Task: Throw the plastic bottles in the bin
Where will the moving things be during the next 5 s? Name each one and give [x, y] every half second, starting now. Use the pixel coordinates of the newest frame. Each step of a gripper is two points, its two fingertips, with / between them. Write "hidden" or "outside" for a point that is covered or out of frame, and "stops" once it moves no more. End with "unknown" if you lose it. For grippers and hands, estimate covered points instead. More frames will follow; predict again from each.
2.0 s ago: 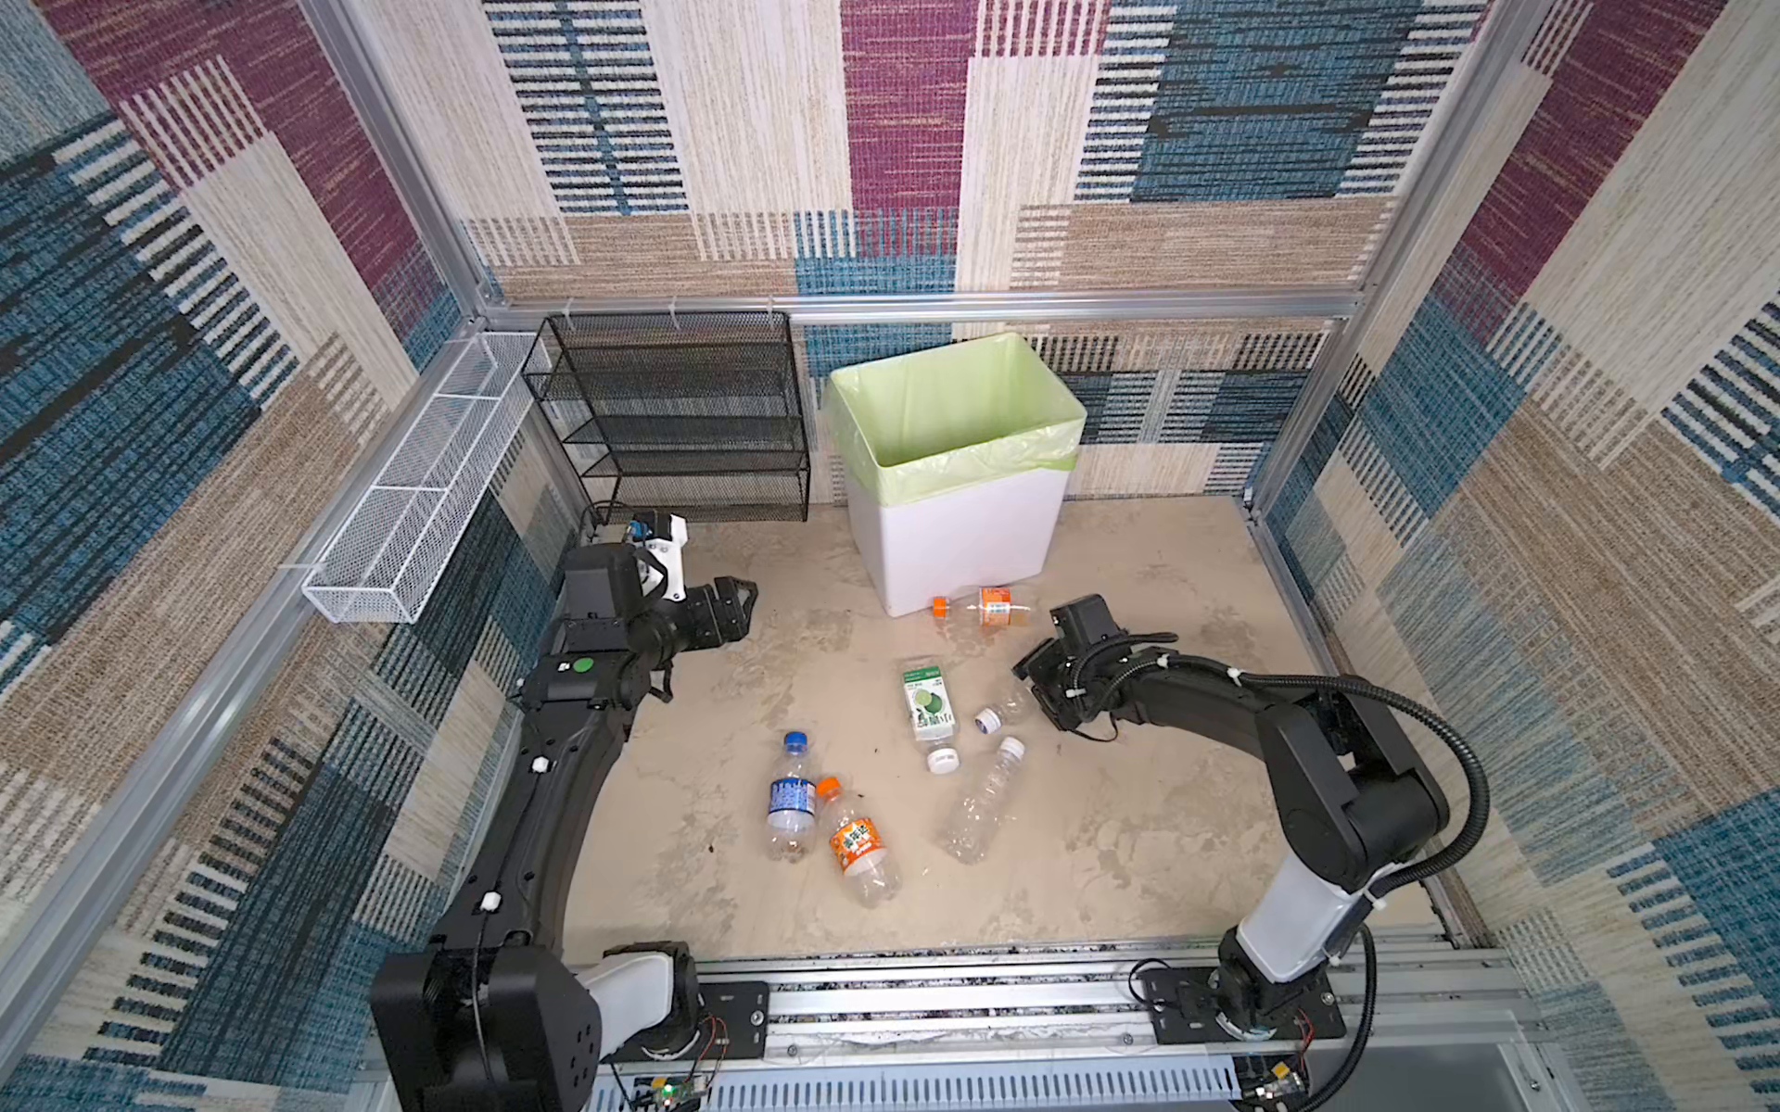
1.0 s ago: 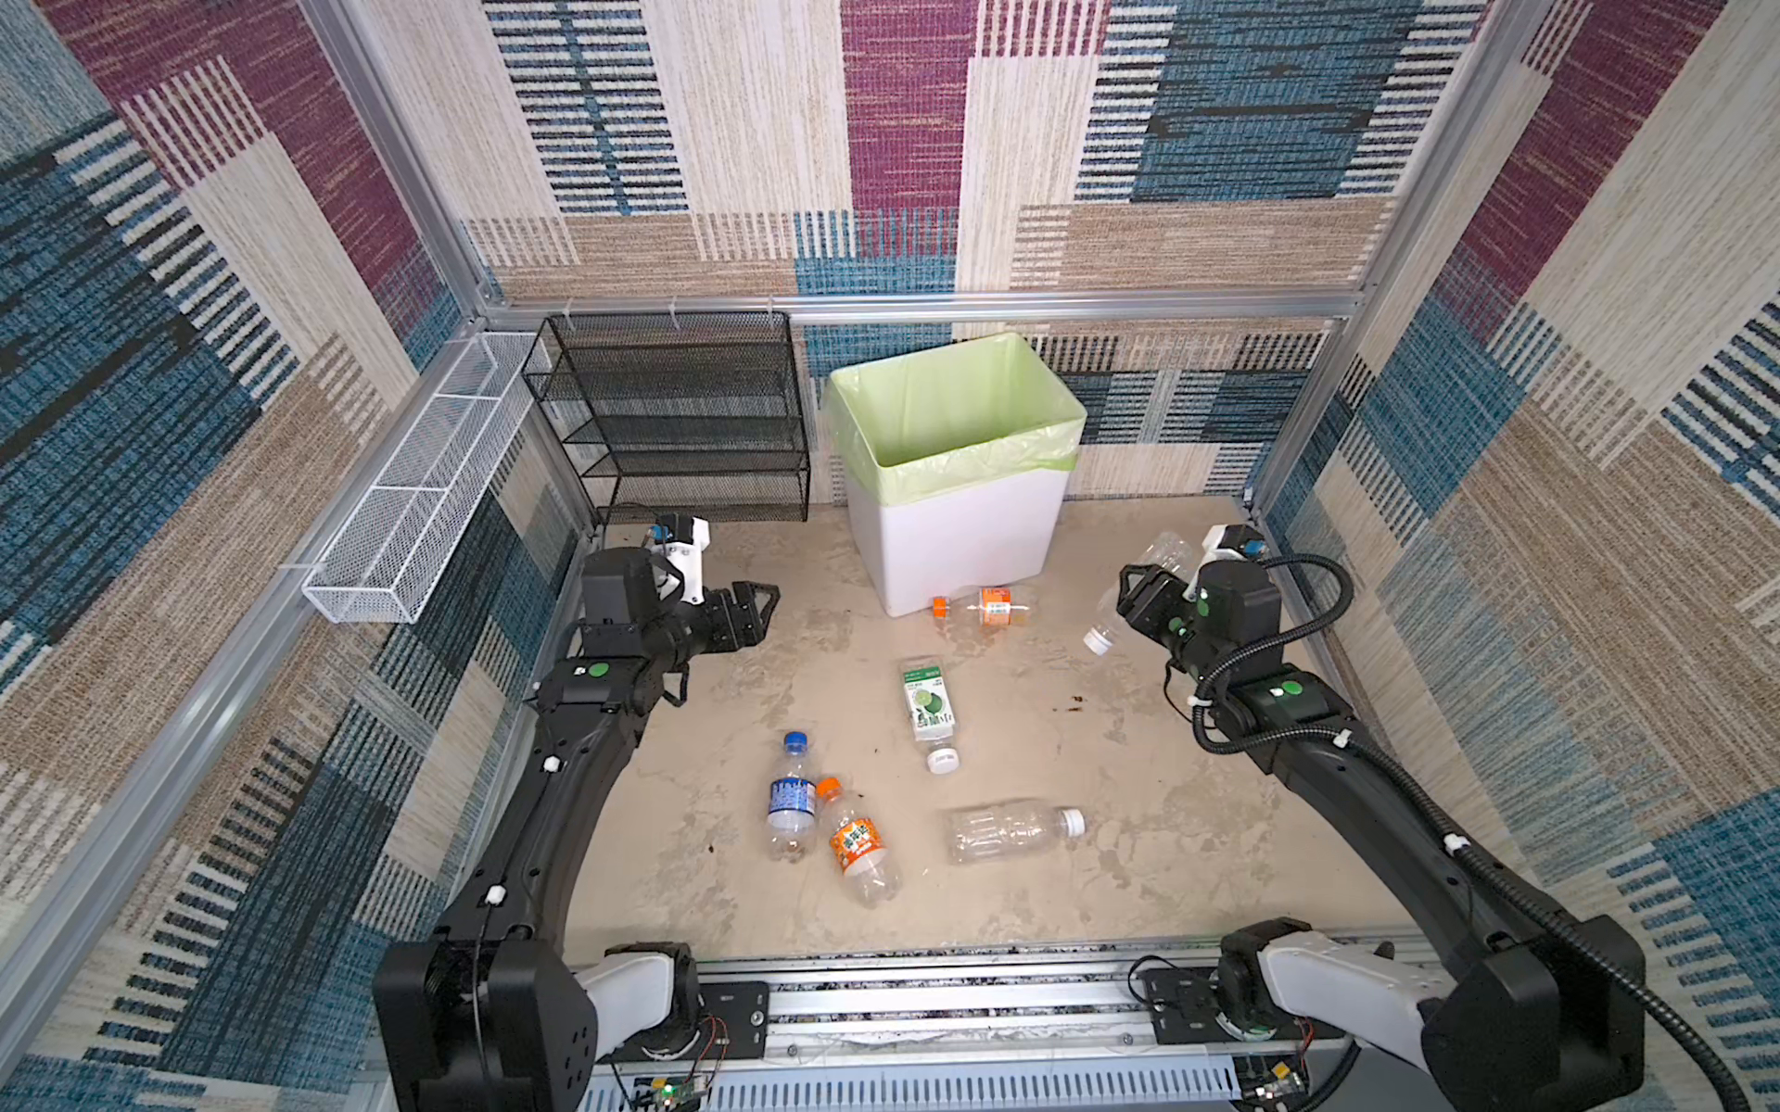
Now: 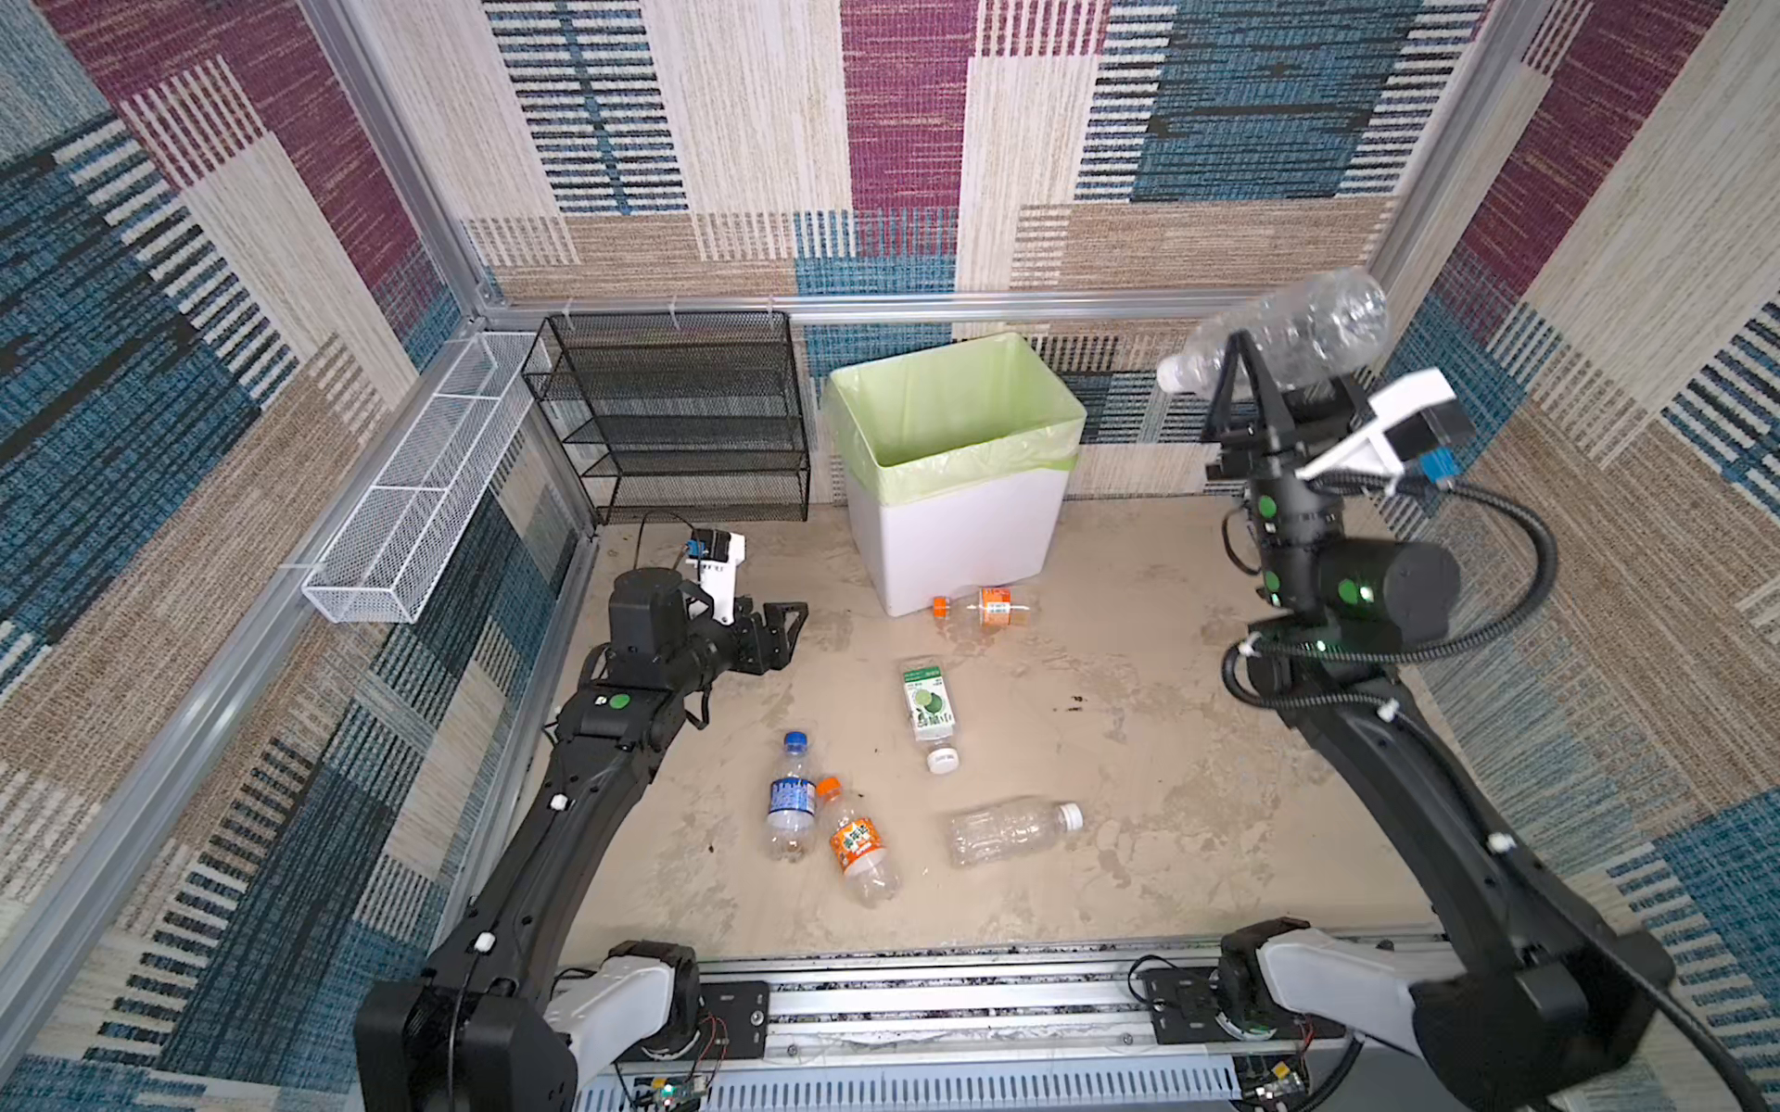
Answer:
clear bottle with white cap: [1279, 336] [965, 417] hidden hidden hidden hidden hidden hidden hidden hidden hidden
blue-label water bottle: [793, 798] [793, 798] [793, 798] [791, 797] [784, 794] [776, 781] [753, 651] [737, 531] [772, 408] [890, 436] hidden
left gripper: [807, 606]/[787, 653] [780, 654]/[771, 700] [778, 711]/[781, 753] [797, 754]/[803, 796] [791, 759]/[800, 800] [790, 756]/[798, 798] [735, 667]/[783, 667] [706, 556]/[773, 545] [734, 404]/[814, 389] [838, 302]/[903, 302] [810, 408]/[852, 396]
right gripper: [1238, 336]/[1296, 381] [1023, 273]/[1092, 266] [1096, 365]/[1160, 377] [1130, 461]/[1171, 486] [1133, 471]/[1171, 496] [1132, 486]/[1165, 509] [1124, 515]/[1150, 537] [1138, 503]/[1165, 525] [1141, 497]/[1171, 522] [1133, 518]/[1163, 540] [1083, 602]/[1115, 614]

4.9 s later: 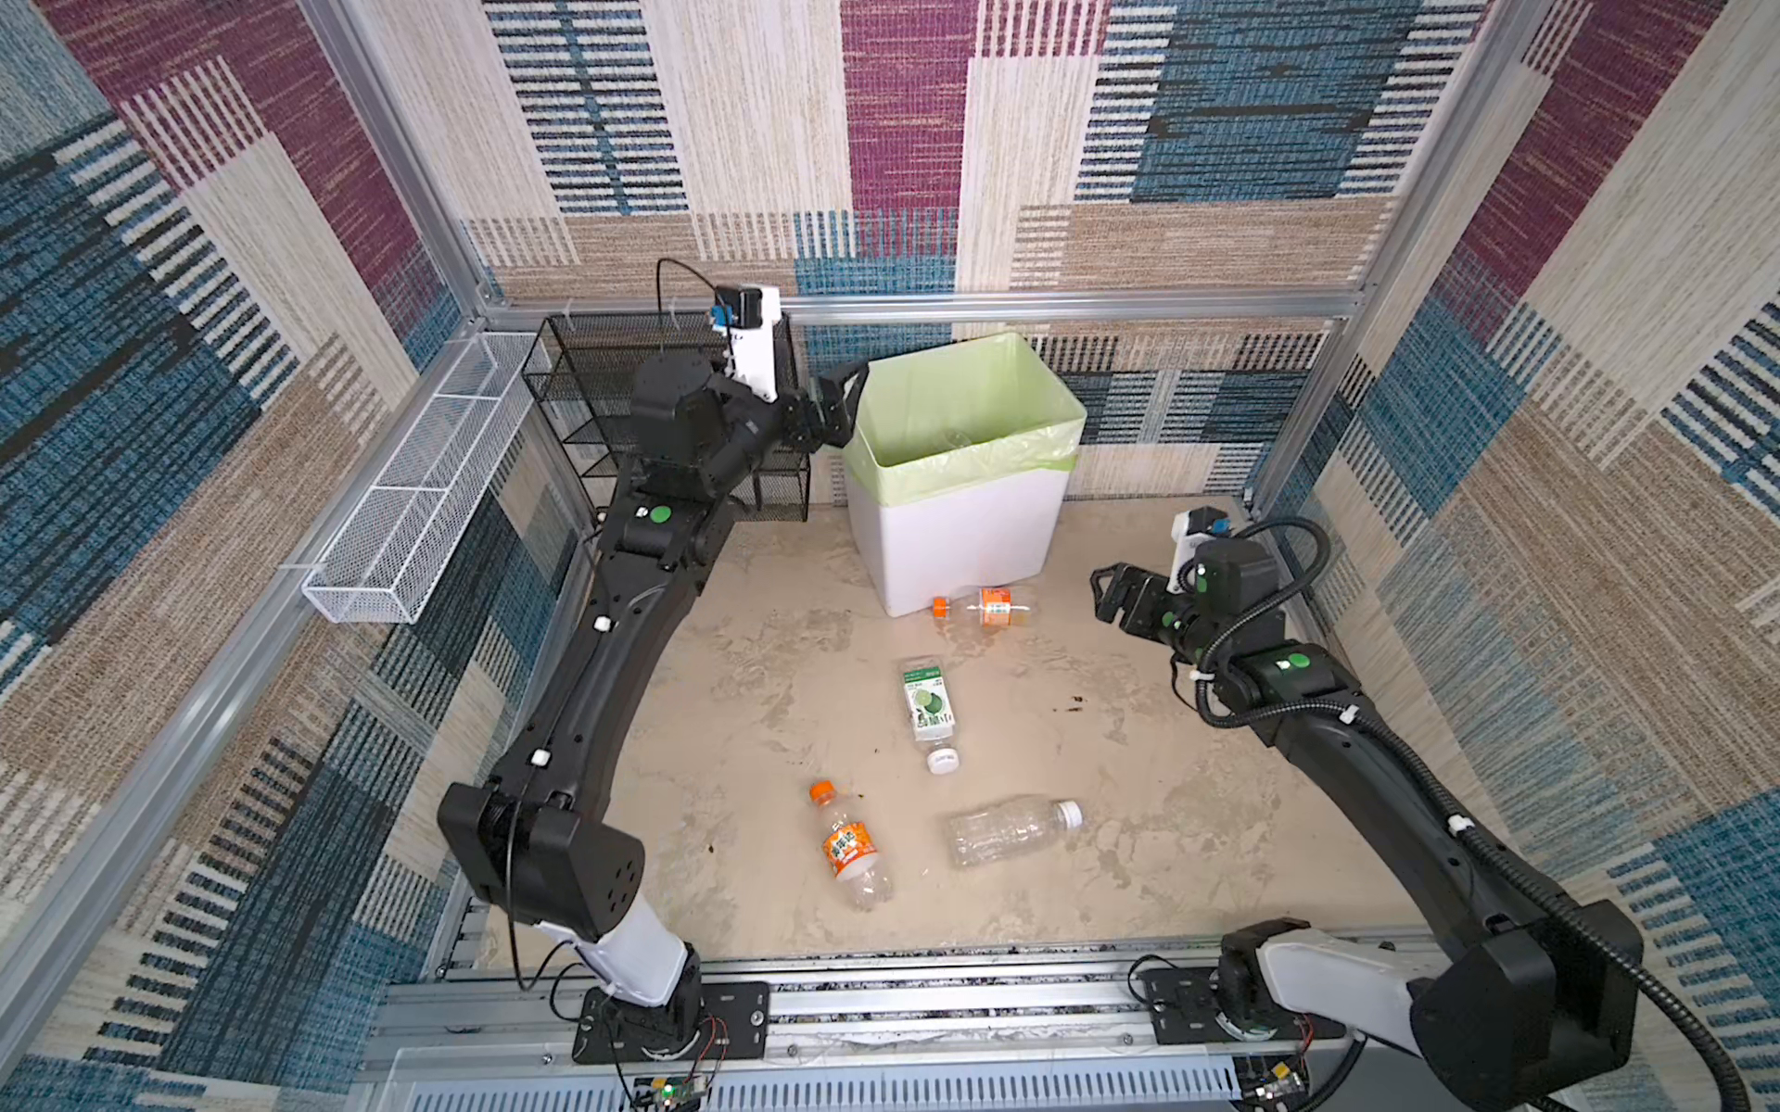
clear bottle with white and blue cap: [1012, 828] [1012, 828] [1008, 828] [995, 810] [1025, 738] [1076, 589] [1139, 482] [1148, 301] hidden hidden hidden
left gripper: [820, 378]/[865, 364] [770, 525]/[799, 522] [748, 562]/[771, 562] [745, 562]/[768, 564] [745, 564]/[770, 566] [751, 569]/[775, 572] [785, 585]/[812, 586] [774, 639]/[805, 631] [804, 691]/[830, 705] [838, 758]/[858, 800] [837, 832]/[888, 812]
right gripper: [1093, 575]/[1121, 587] [1042, 709]/[1090, 723] [1002, 784]/[1059, 818] [977, 792]/[1031, 823] [1005, 724]/[1050, 754] [1049, 591]/[1085, 614] [1108, 490]/[1158, 520] [1107, 312]/[1168, 340] [1081, 347]/[1126, 378] [1102, 402]/[1135, 435] [1138, 447]/[1172, 481]

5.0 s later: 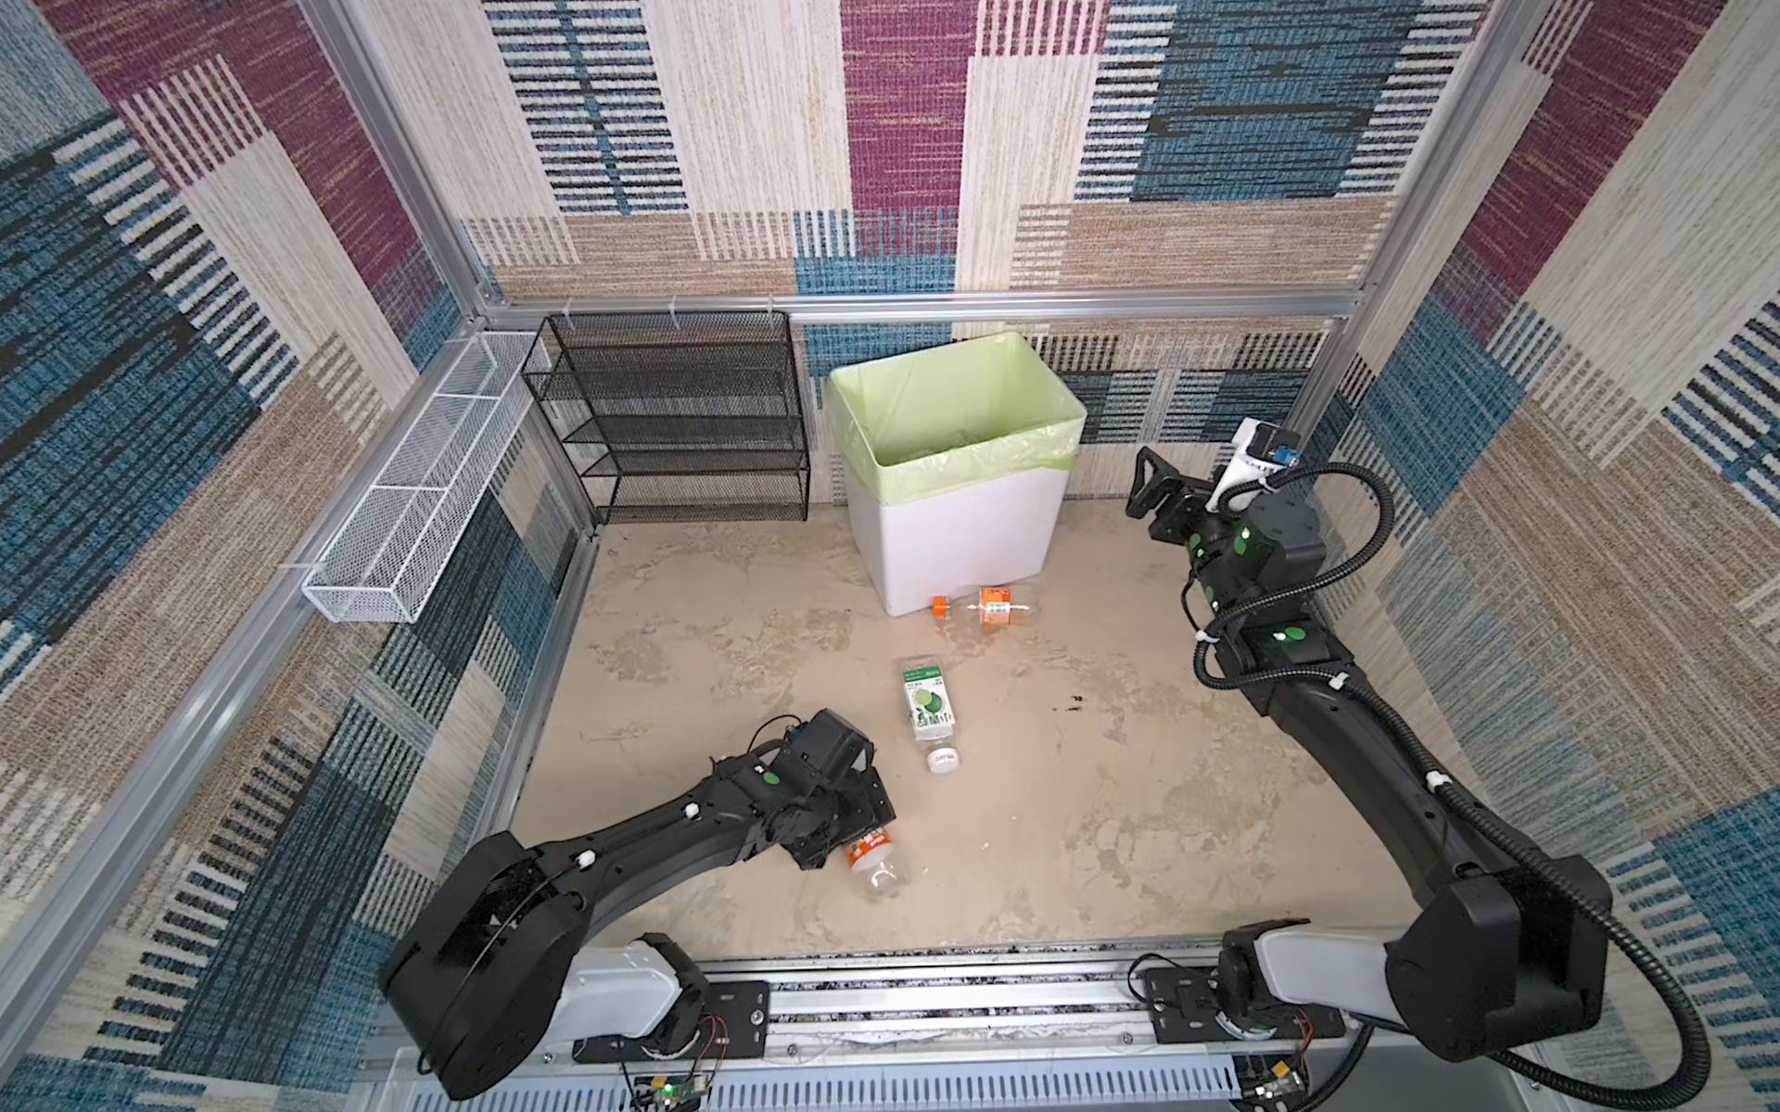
orange-label soda bottle: [865, 834] [876, 831] [860, 725] [837, 618] [813, 511] [859, 301] hidden hidden hidden hidden hidden
left gripper: [837, 837]/[890, 812] [845, 834]/[890, 809] [839, 718]/[876, 705] [809, 622]/[857, 609] [773, 520]/[835, 502] [830, 311]/[896, 290] [895, 334]/[933, 310] [802, 429]/[830, 424] [737, 556]/[762, 559] stops
right gripper: [1140, 450]/[1174, 484] [1140, 464]/[1174, 492] [1126, 508]/[1153, 531] [1122, 542]/[1147, 563] [1117, 575]/[1140, 592] [1113, 570]/[1138, 590] [1113, 577]/[1138, 594] [1034, 605]/[1055, 622] [914, 672]/[946, 691] [903, 698]/[948, 711] [923, 688]/[971, 696]

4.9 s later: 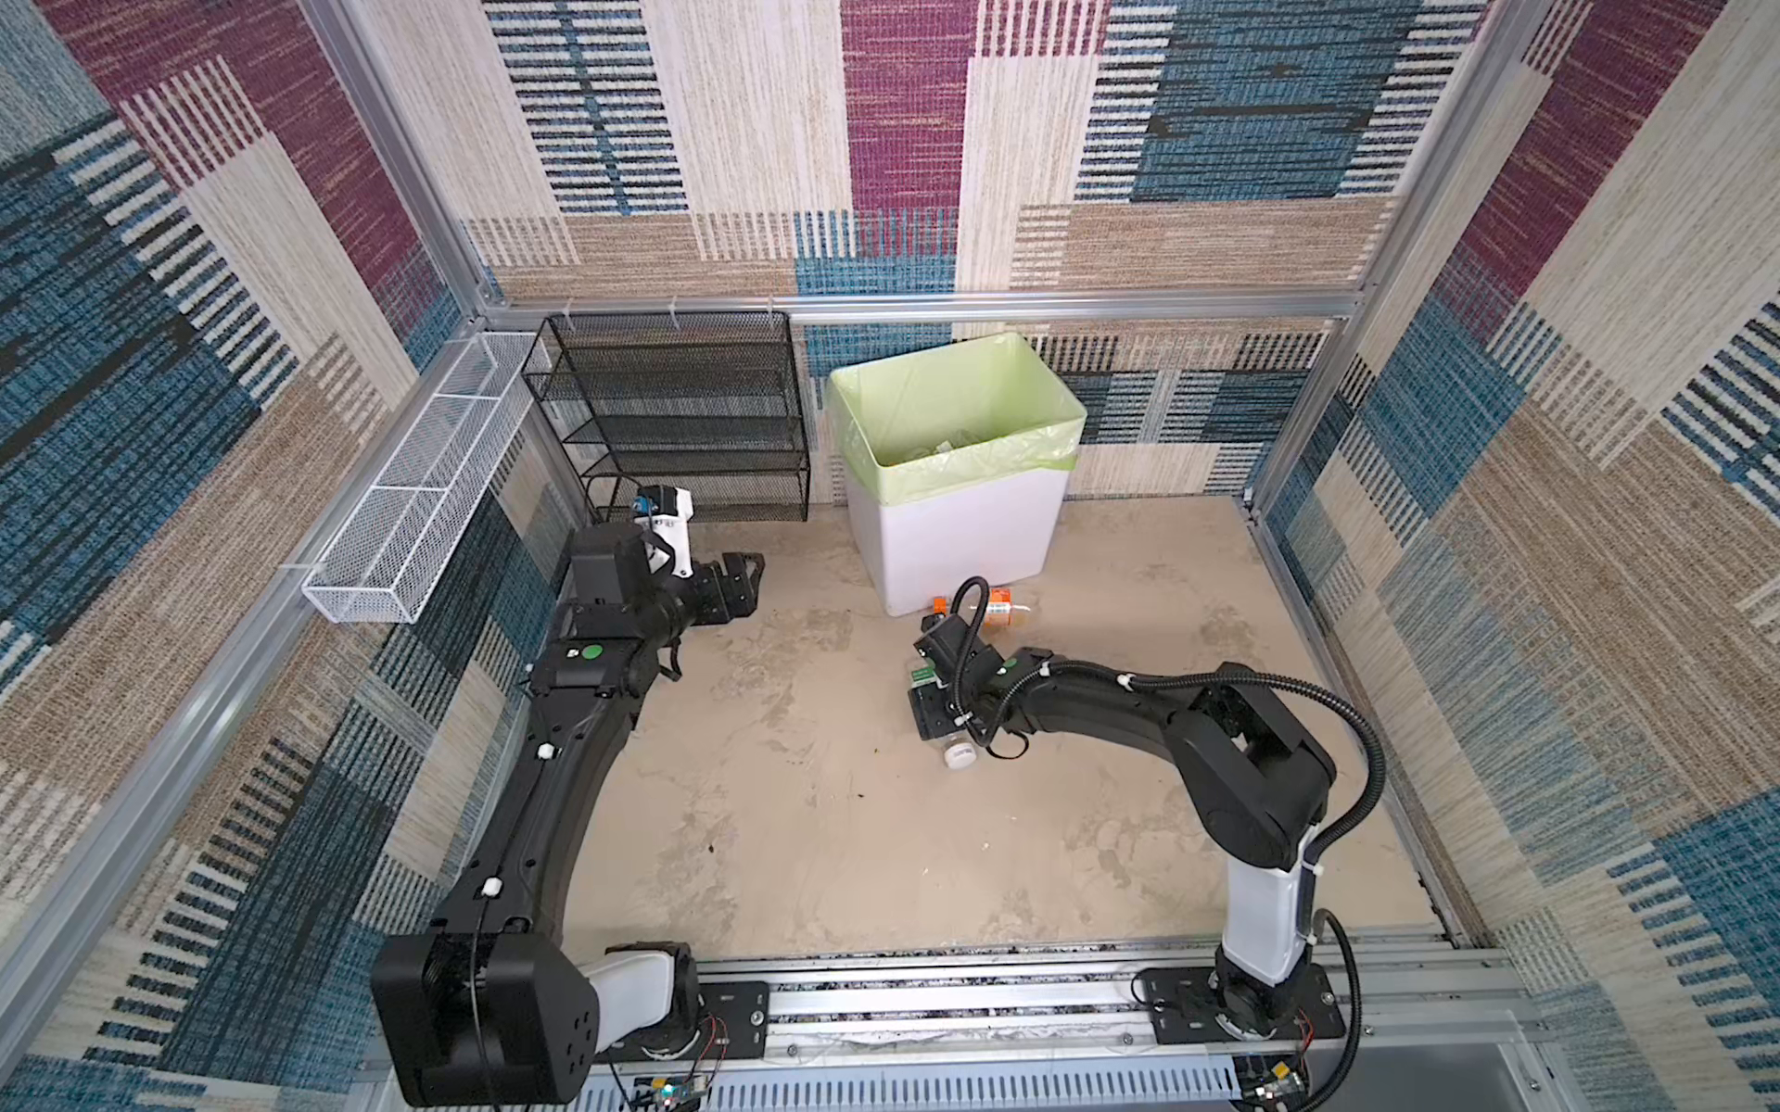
green-label bottle: [940, 709] [994, 641] [1053, 562] [1077, 405] [1076, 279] [962, 439] hidden hidden hidden hidden hidden
clear bottle with orange cap and band: [982, 609] [982, 609] [982, 609] [982, 609] [982, 609] [982, 609] [982, 609] [982, 609] [982, 609] [965, 637] [921, 664]
left gripper: [737, 556]/[765, 559] [743, 559]/[771, 562] [755, 565]/[783, 568] [777, 576]/[808, 575] [798, 587]/[832, 581] stops
right gripper: [912, 701]/[960, 709] [968, 636]/[1018, 642] [1022, 557]/[1081, 565] [1038, 403]/[1109, 410] [1037, 264]/[1114, 272] [967, 340]/[1018, 359] [1002, 550]/[1034, 567] [996, 610]/[1026, 633] [977, 619]/[1008, 639] [964, 656]/[999, 675] [943, 686]/[977, 703]

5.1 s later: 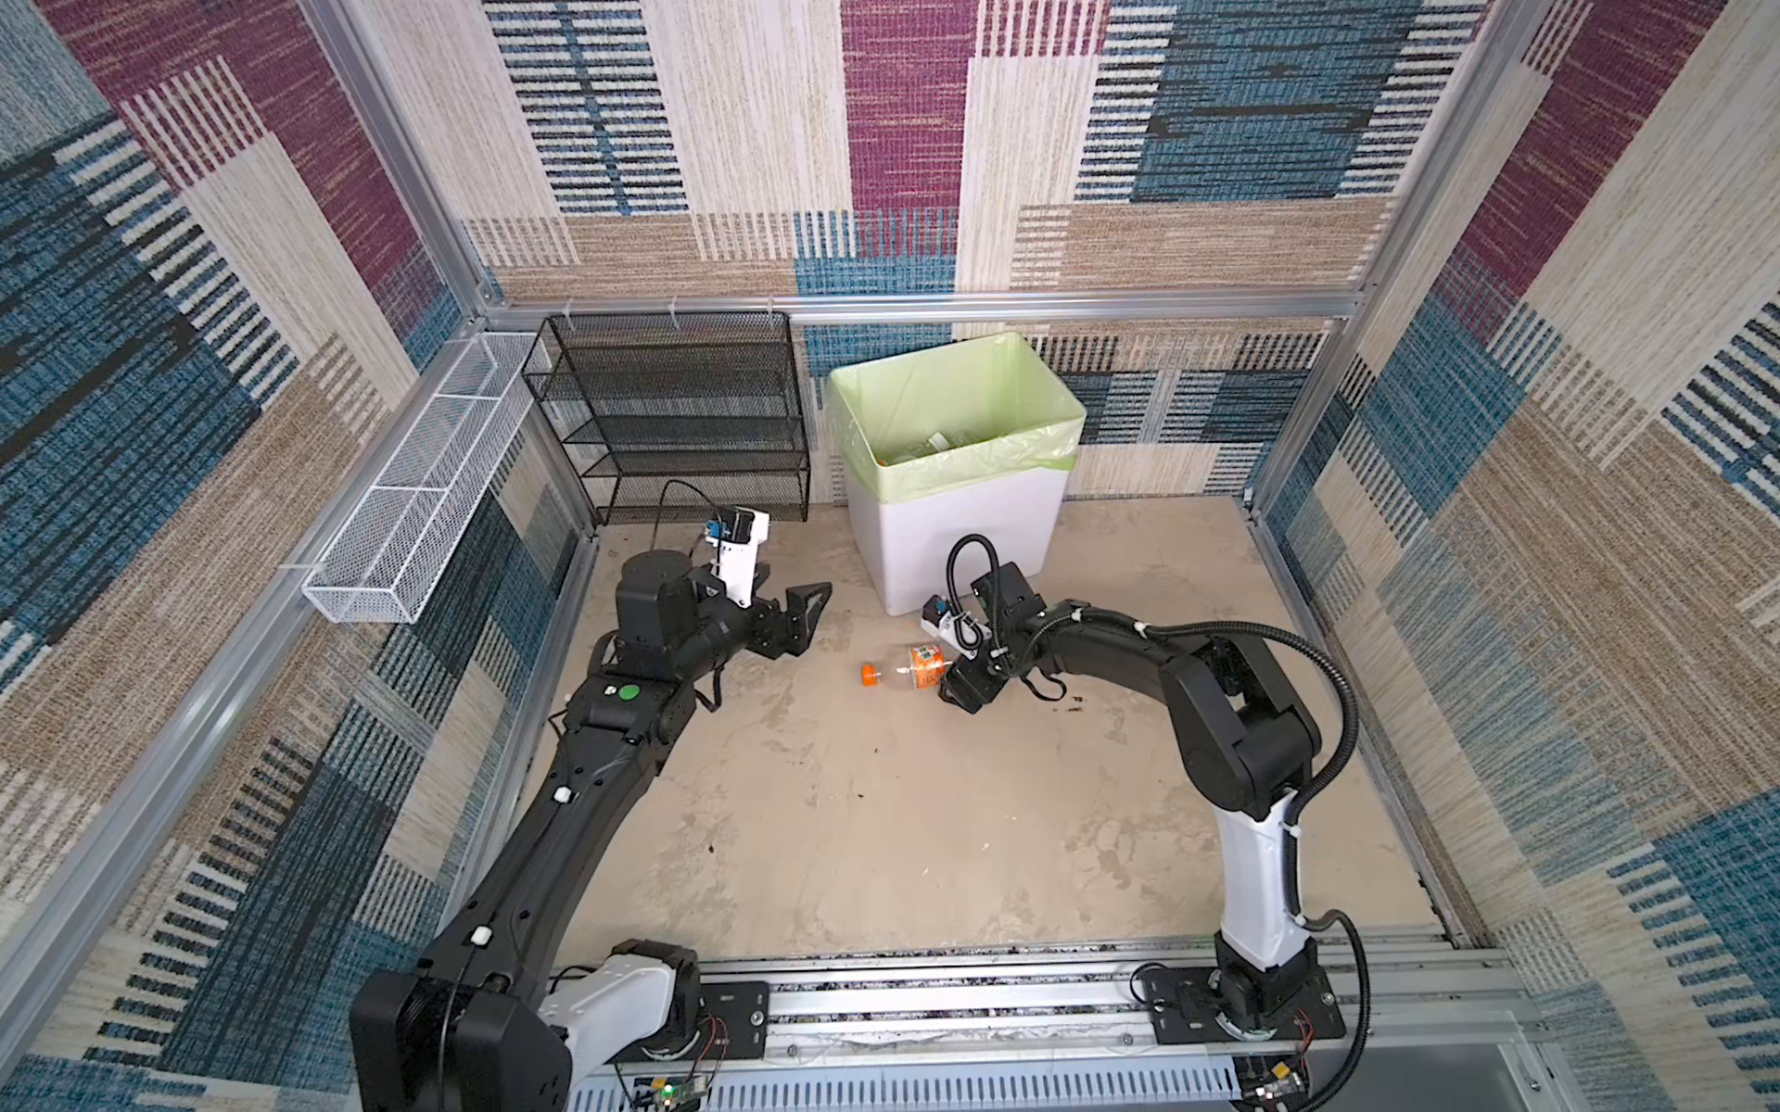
clear bottle with orange cap and band: [915, 667] [897, 667] [874, 665] [865, 660] [902, 667] [932, 664] [976, 620] [1101, 514] [1122, 353] [989, 416] [916, 439]
left gripper: [798, 589]/[832, 587] [798, 589]/[832, 587] [795, 588]/[829, 584] [786, 583]/[819, 578] [779, 581]/[812, 576] [779, 581]/[812, 578] [782, 584]/[815, 578] [784, 589]/[818, 584] [781, 589]/[814, 581] [778, 585]/[811, 577] [754, 616]/[783, 602]
right gripper: [940, 689]/[973, 706] [932, 687]/[966, 709] [889, 640]/[915, 667] [848, 637]/[879, 660] [882, 656]/[919, 667] [907, 653]/[946, 667] [954, 603]/[996, 614] [1079, 498]/[1138, 512] [1103, 338]/[1175, 349] [1052, 354]/[1104, 378] [1103, 464]/[1135, 496]

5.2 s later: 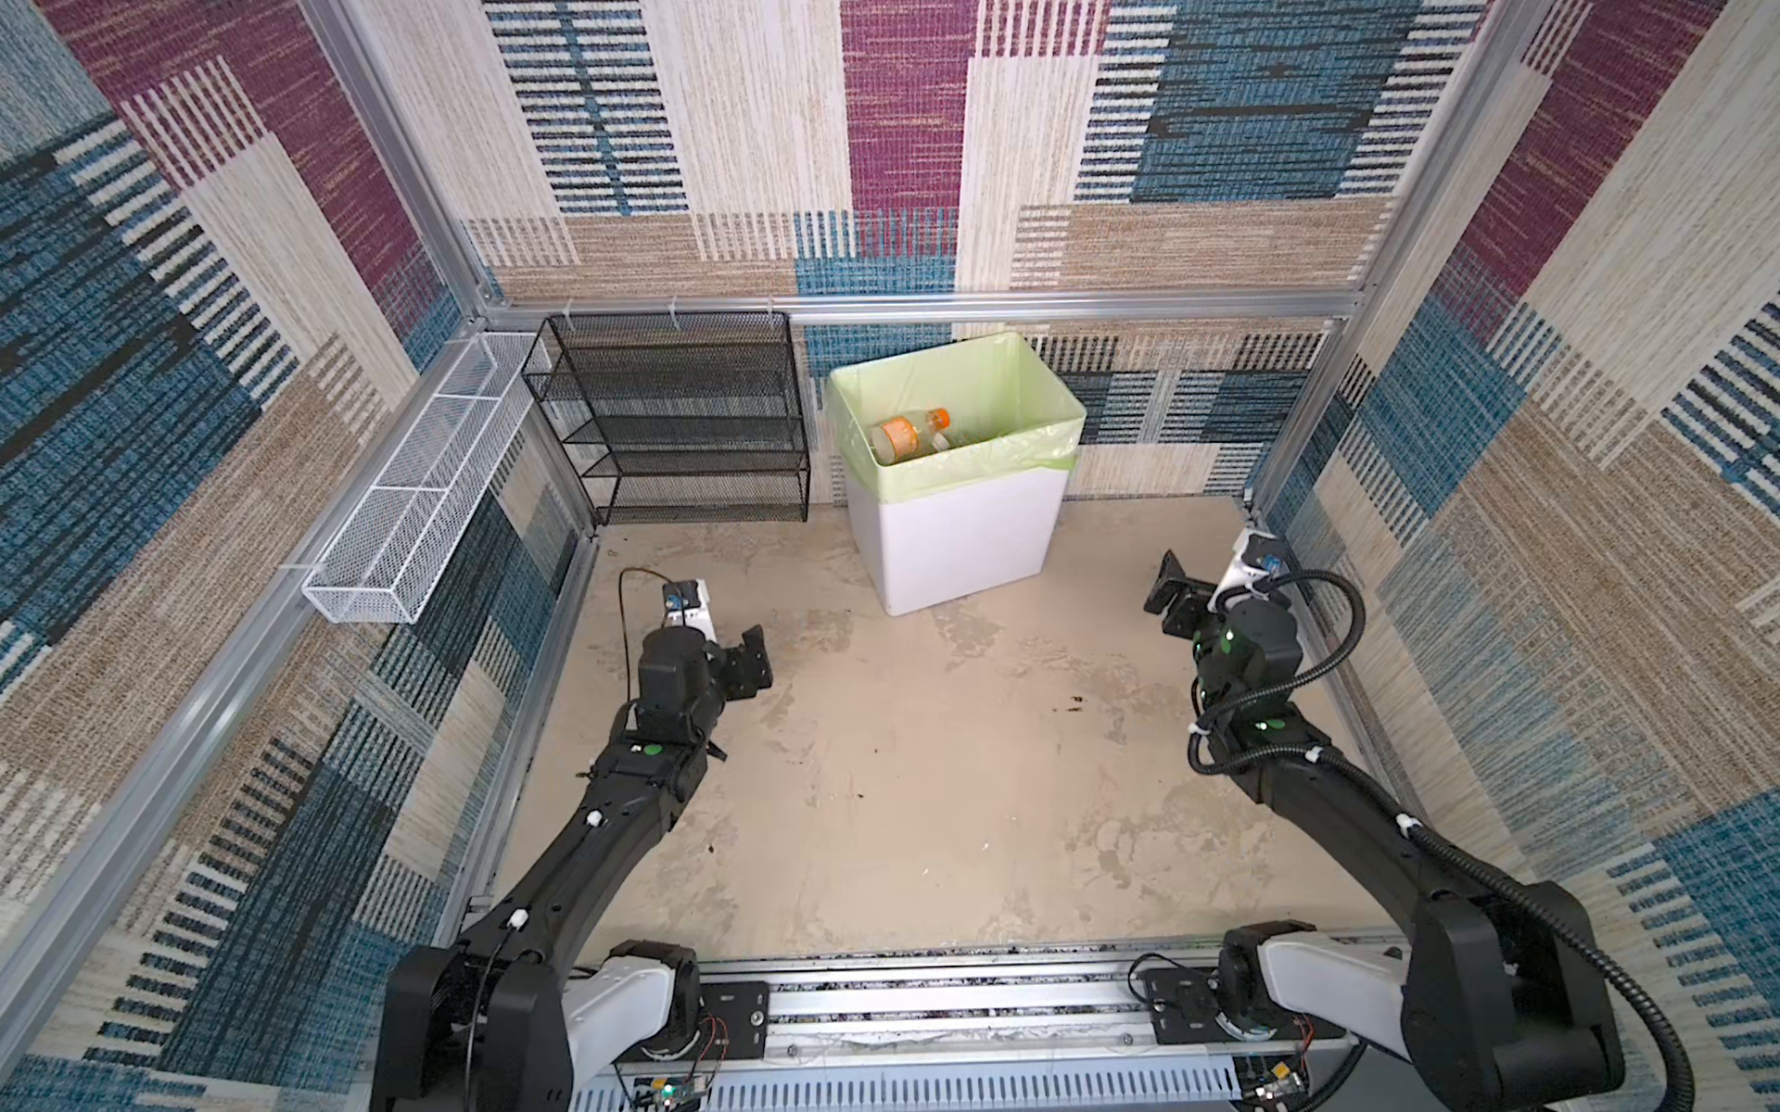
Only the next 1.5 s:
left gripper: [734, 645]/[759, 625] [695, 676]/[726, 667] stops
right gripper: [1168, 553]/[1190, 587] [1182, 609]/[1204, 645] [1169, 624]/[1197, 661] [1156, 640]/[1189, 676]

